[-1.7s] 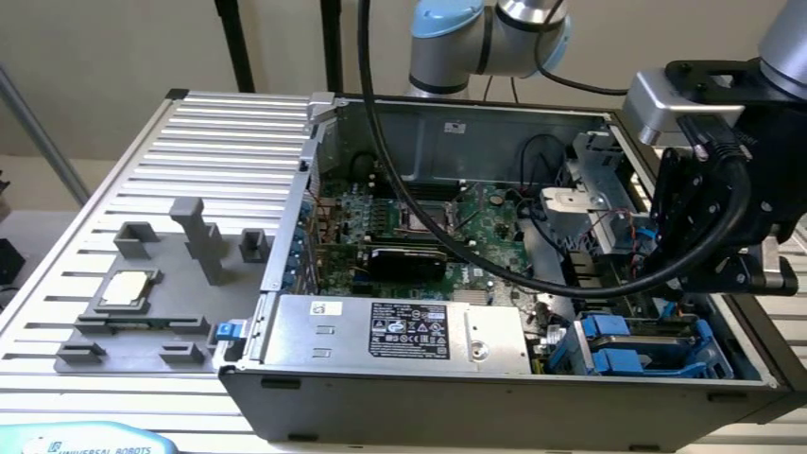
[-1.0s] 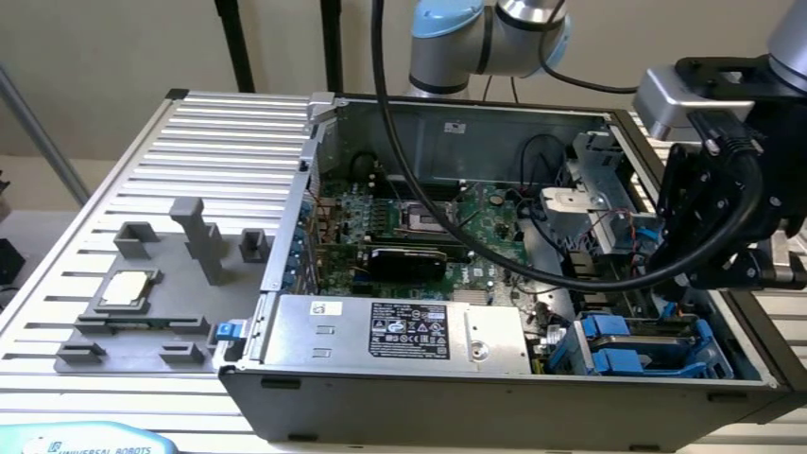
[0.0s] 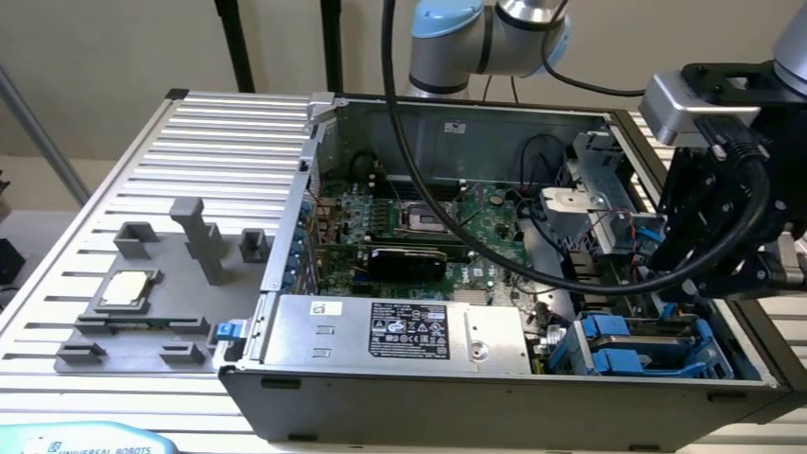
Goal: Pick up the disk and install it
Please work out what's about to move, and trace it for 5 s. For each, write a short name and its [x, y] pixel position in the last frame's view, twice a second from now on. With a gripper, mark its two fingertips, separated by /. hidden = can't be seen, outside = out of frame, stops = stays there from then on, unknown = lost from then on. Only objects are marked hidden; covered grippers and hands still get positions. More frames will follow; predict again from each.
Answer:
gripper: [660, 267]/[674, 296] [660, 270]/[673, 299] [660, 273]/[672, 300] [662, 278]/[670, 296] [663, 283]/[666, 291] [652, 285]/[655, 291] [651, 292]/[654, 299] [650, 298]/[653, 305] [649, 303]/[651, 309] stops

